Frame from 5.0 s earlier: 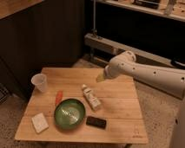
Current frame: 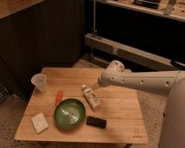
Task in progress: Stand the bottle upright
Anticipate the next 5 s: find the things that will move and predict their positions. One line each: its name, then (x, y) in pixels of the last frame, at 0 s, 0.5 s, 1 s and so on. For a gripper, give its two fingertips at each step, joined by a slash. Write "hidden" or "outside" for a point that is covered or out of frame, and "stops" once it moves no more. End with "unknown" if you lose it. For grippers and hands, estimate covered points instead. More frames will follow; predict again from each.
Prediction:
robot's right gripper: (108, 80)/(93, 88) (108, 80)/(93, 89) (104, 81)/(90, 92) (95, 84)/(83, 97) (98, 83)/(86, 95) (88, 80)/(74, 90) (86, 78)/(72, 88) (89, 76)/(75, 85) (92, 77)/(78, 85) (91, 78)/(78, 86) (92, 79)/(79, 88)

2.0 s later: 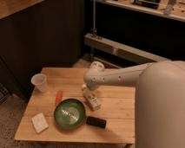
robot's right gripper: (98, 83)/(86, 95) (88, 80)/(74, 90) (86, 78)/(72, 88) (89, 76)/(75, 85) (92, 77)/(78, 85) (91, 78)/(78, 86) (92, 79)/(79, 88) (93, 81)/(80, 89) (93, 82)/(80, 90) (93, 83)/(80, 91) (92, 84)/(80, 92)

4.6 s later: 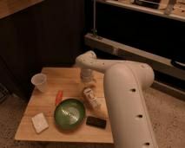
white labelled bottle: (92, 98) (93, 97) (94, 96) (95, 95) (96, 94) (97, 93) (97, 93) (98, 92) hidden hidden hidden
robot's right gripper: (93, 83)/(80, 92) (91, 85)/(81, 92) (88, 88)/(85, 90) (89, 86)/(86, 88) (90, 84)/(87, 86) (90, 82)/(88, 84) (90, 81)/(88, 82) (91, 79)/(89, 80) (91, 78)/(89, 79) stops

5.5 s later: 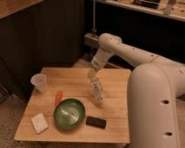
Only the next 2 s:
white labelled bottle: (97, 90) (96, 88) (95, 87) (94, 85) (93, 85)

